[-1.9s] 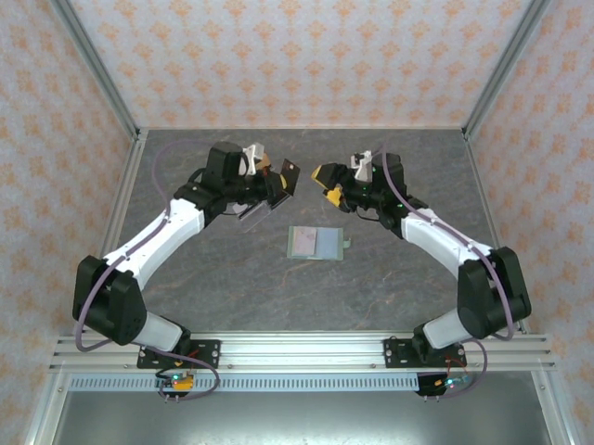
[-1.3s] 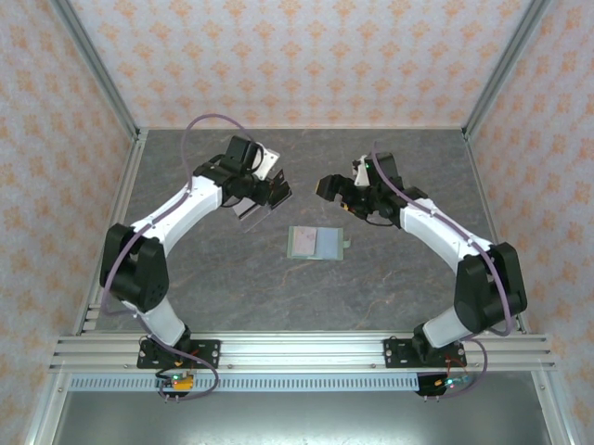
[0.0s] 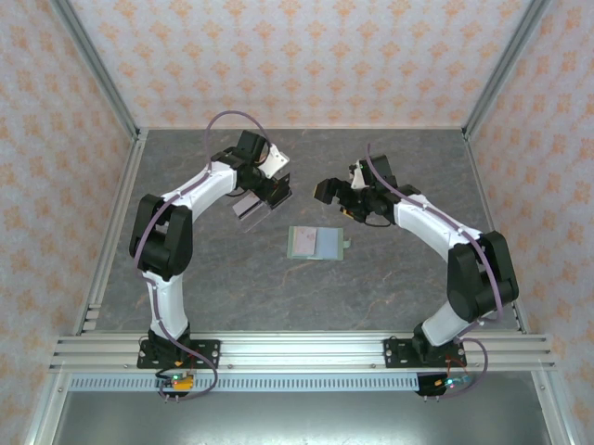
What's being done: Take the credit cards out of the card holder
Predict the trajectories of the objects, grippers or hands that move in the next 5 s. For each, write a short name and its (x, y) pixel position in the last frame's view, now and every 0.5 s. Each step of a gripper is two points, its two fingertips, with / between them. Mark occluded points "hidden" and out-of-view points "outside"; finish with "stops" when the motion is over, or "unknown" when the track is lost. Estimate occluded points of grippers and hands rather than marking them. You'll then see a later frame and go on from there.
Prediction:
robot's left gripper: (272, 188)/(273, 188) (272, 193)/(272, 193) (270, 193)/(272, 195) (262, 176)/(276, 185) (230, 174)/(261, 177) (232, 196)/(263, 190) (269, 221)/(290, 214) (293, 232)/(303, 228) (296, 237)/(304, 234) (299, 238)/(305, 236) (301, 237)/(303, 236)
robot's right gripper: (317, 196)/(340, 209) (316, 196)/(340, 210) (315, 194)/(338, 208) (315, 196)/(338, 210) (302, 228)/(324, 232) (312, 238)/(326, 239) stops

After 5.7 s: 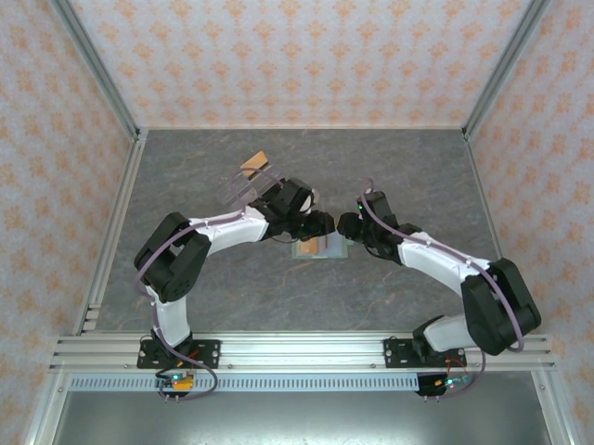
pale pink credit card: (323, 237) (327, 240) (327, 240) (327, 240) (322, 238) (314, 235) (303, 222) (288, 195) (290, 178) (290, 169) (291, 165)
robot's left gripper: (323, 233)/(333, 229) (314, 230)/(323, 226) (312, 235)/(319, 232) (314, 236)/(320, 234) (318, 235)/(321, 233) (315, 231)/(315, 231) (292, 214)/(292, 214) (279, 188)/(280, 188) (279, 176)/(279, 176) (282, 177)/(285, 170) (287, 172)/(287, 171)
robot's right gripper: (342, 223)/(352, 226) (337, 227)/(344, 229) (332, 234)/(339, 236) (330, 233)/(337, 235) (330, 233)/(337, 234) (331, 232)/(337, 234) (326, 227)/(340, 231) (294, 193)/(306, 201) (292, 171)/(294, 175) (295, 167)/(295, 167) (296, 159)/(296, 160)

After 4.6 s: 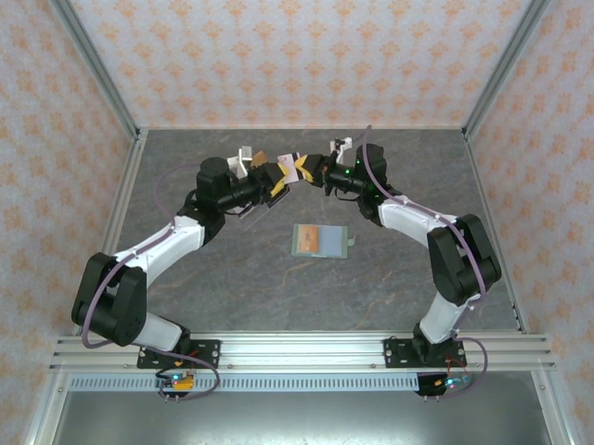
pale pink credit card: (291, 168) (291, 165) (269, 177) (248, 191) (246, 197) (245, 200) (245, 201) (245, 202) (245, 202) (245, 202) hidden
robot's left gripper: (286, 178)/(288, 171) (287, 171)/(287, 171) (266, 178)/(266, 178) (240, 192)/(240, 192) (242, 196)/(242, 196) (239, 203)/(239, 203) (239, 201)/(239, 201) (236, 200)/(240, 203) (223, 175)/(243, 183) (222, 200)/(250, 198) (250, 218)/(274, 214)
robot's right gripper: (296, 164)/(296, 165) (297, 160)/(297, 162) (309, 178)/(325, 193) (314, 191)/(336, 204) (315, 193)/(336, 206) (314, 191)/(335, 205) (312, 191)/(333, 205) (311, 192)/(332, 206) (310, 207)/(331, 215) (310, 229)/(319, 232) (316, 237)/(322, 240)

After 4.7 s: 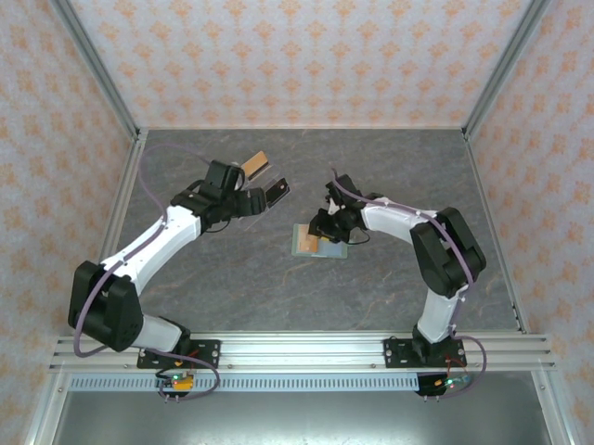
orange credit card: (308, 239) (308, 239) (308, 239) (308, 239) (307, 238) (307, 238) (306, 238) (307, 238) (311, 239) (317, 234) (318, 215)
robot's left gripper: (229, 204)/(258, 200) (268, 224)/(285, 221) (290, 232)/(297, 229) (297, 234)/(302, 232) (298, 234)/(301, 233) (299, 234)/(300, 233) (299, 233)/(300, 233) (297, 234)/(301, 232) (300, 234)/(305, 232) (301, 235)/(306, 233) (297, 218)/(312, 210)
robot's right gripper: (312, 234)/(319, 237) (316, 238)/(321, 240) (316, 238)/(320, 240) (315, 239)/(319, 241) (314, 238)/(318, 240) (314, 239)/(316, 240) (312, 238)/(314, 240) (313, 239)/(313, 239) (318, 241)/(318, 241) (327, 238)/(327, 238) (339, 220)/(339, 220)

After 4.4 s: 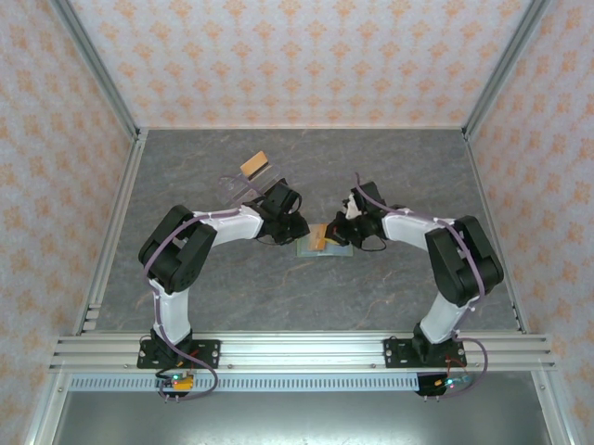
orange credit card: (317, 237) (318, 218) (318, 200) (318, 181) (314, 184) (273, 176) (254, 159) (258, 155) (257, 157) (253, 162) (252, 165)
robot's left gripper: (301, 235)/(306, 232) (299, 225)/(311, 220) (307, 206)/(321, 193) (308, 185)/(313, 178) (307, 183)/(307, 183) (268, 175)/(268, 175) (246, 159)/(246, 159) (256, 150)/(256, 150) (253, 154)/(253, 154) (252, 164)/(252, 164) (247, 160)/(253, 164)
robot's right gripper: (325, 237)/(325, 237) (338, 226)/(338, 226) (329, 193)/(329, 193) (325, 184)/(325, 184) (324, 184)/(326, 187) (333, 189)/(354, 201) (334, 194)/(356, 205) (330, 190)/(352, 201) (327, 189)/(349, 201) stops

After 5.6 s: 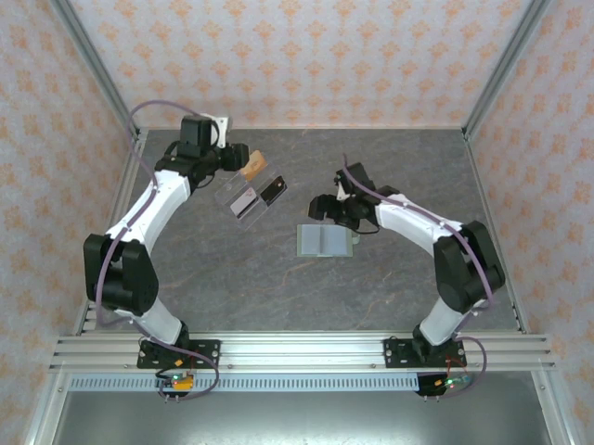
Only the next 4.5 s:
robot's left gripper: (229, 151)/(245, 152) (239, 195)/(261, 191) (251, 217)/(279, 209) (289, 234)/(300, 229) (302, 237)/(310, 233) (302, 239)/(310, 236) (301, 238)/(309, 235) (301, 239)/(307, 237) (304, 238)/(304, 238) (305, 234)/(305, 234)
robot's right gripper: (313, 213)/(336, 219) (315, 238)/(333, 238) (321, 240)/(336, 239) (324, 239)/(336, 239) (325, 239)/(336, 239) (325, 239)/(335, 239) (326, 239)/(335, 239) (326, 239)/(335, 239) (325, 239)/(335, 239) (325, 232)/(341, 234)

